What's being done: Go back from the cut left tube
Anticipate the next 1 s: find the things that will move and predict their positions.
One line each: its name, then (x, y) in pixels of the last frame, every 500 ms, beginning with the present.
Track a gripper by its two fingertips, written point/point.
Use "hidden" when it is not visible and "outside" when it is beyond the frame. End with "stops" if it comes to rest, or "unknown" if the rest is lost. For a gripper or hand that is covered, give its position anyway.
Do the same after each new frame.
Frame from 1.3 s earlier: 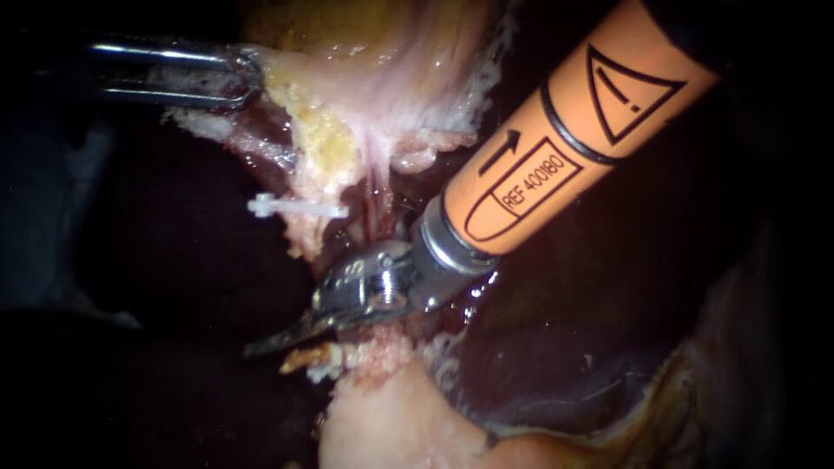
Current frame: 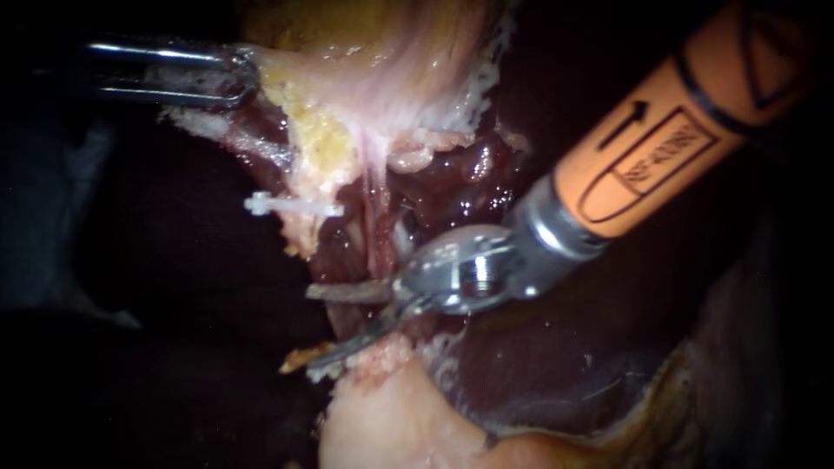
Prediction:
right gripper: (308, 292)/(309, 369) (462, 270)/(477, 348) (506, 252)/(522, 331)

